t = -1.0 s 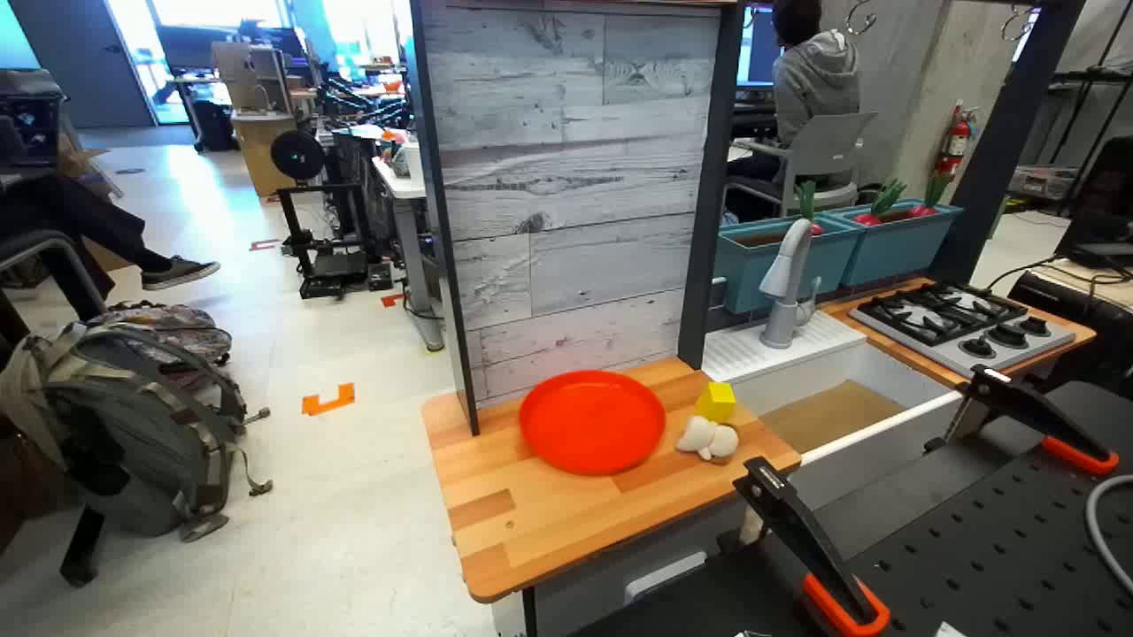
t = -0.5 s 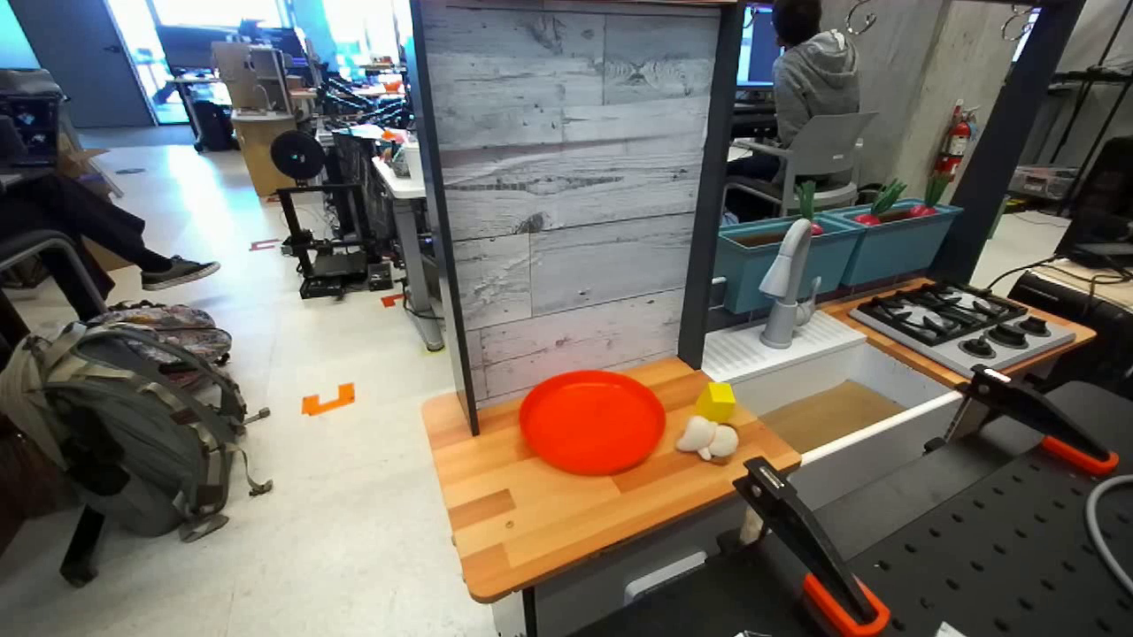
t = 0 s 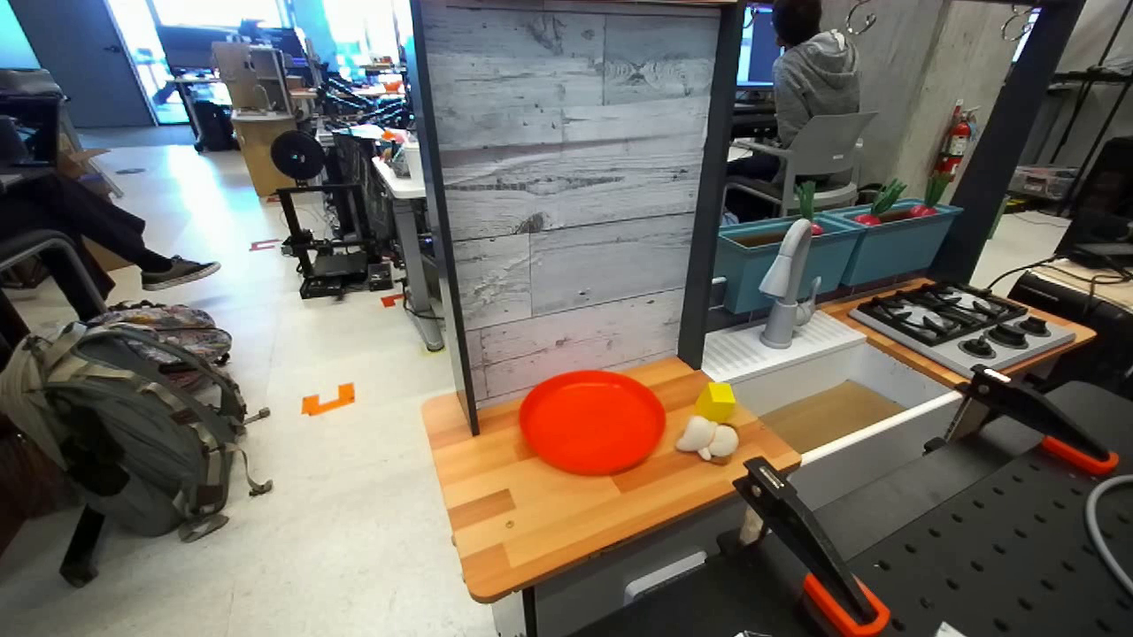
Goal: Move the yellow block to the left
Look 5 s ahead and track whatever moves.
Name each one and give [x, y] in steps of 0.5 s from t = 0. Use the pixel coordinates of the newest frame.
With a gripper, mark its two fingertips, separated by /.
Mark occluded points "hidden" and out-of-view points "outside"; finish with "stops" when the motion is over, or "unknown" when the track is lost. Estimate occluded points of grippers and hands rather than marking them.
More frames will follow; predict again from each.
gripper: outside outside [882, 20]/outside [857, 146]/[765, 114] [844, 161]/[754, 132] [820, 279]/[740, 263] [807, 343]/[735, 330] [783, 383]/[715, 372] [756, 395]/[710, 387] [733, 393]/[725, 391] [740, 393]/[716, 388]

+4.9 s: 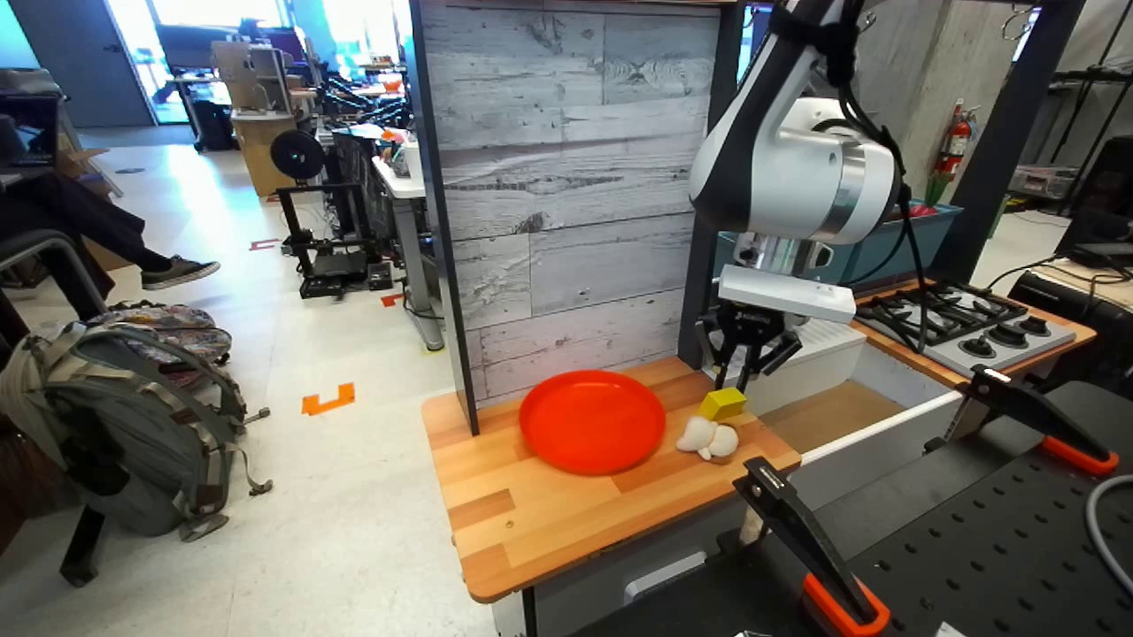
yellow block: [722, 405] [722, 405] [722, 405] [722, 405] [721, 401] [718, 384] [714, 367] [677, 347] [604, 385] [562, 436] [543, 473]
gripper: [738, 393]/[720, 389] [745, 385]/[692, 374] [750, 394]/[686, 386] [755, 403]/[690, 398] [747, 401]/[703, 400] [739, 399]/[707, 398] [729, 368]/[697, 366] [696, 336]/[660, 336] [612, 376]/[571, 385] [576, 424]/[537, 437] [553, 460]/[515, 475]

